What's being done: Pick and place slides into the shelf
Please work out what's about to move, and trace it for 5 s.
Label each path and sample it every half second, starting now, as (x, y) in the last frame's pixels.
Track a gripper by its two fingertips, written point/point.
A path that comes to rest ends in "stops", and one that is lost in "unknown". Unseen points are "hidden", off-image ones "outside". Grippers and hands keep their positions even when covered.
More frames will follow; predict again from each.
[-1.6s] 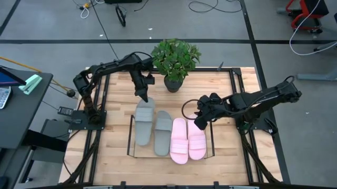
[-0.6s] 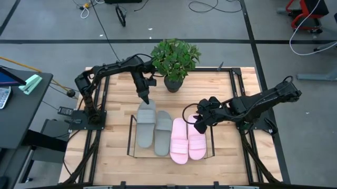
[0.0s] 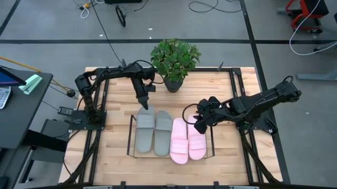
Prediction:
robot's left gripper: (147, 109)/(147, 109) (148, 109)/(148, 110) (148, 109)/(148, 109) (149, 110)/(149, 111) (145, 114)/(145, 114) (146, 115)/(146, 116) (146, 114)/(147, 116) (146, 108)/(148, 109) (145, 98)/(145, 101) (145, 96)/(145, 97) (152, 105)/(152, 105)
robot's right gripper: (194, 117)/(196, 112) (194, 117)/(196, 112) (194, 117)/(196, 112) (194, 117)/(196, 112) (194, 117)/(196, 112) (194, 117)/(196, 112) (194, 117)/(196, 112) (194, 117)/(196, 112) (197, 115)/(199, 110) (210, 104)/(213, 100) (217, 104)/(218, 102)

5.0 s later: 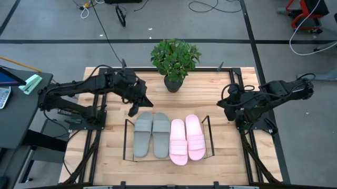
robot's left gripper: (152, 105)/(152, 105) (161, 113)/(161, 114) (163, 104)/(163, 104) (157, 104)/(157, 104) (138, 100)/(138, 100) (134, 103)/(134, 103) (129, 102)/(129, 102) (128, 106)/(128, 106) (131, 111)/(131, 111) stops
robot's right gripper: (217, 104)/(218, 102) (218, 109)/(218, 109) (222, 117)/(222, 117) (222, 116)/(222, 116) (221, 115)/(221, 115) (221, 114)/(221, 114) (221, 114)/(221, 114) (221, 114)/(221, 114) (221, 114)/(221, 114) (221, 113)/(221, 113) (223, 111)/(223, 111)

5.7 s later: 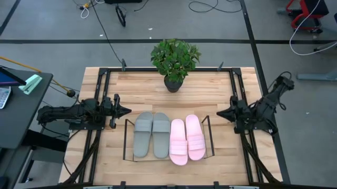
robot's right gripper: (217, 114)/(217, 114) (212, 110)/(212, 110) (212, 107)/(212, 107) (211, 108)/(211, 108) (210, 112)/(210, 112) stops

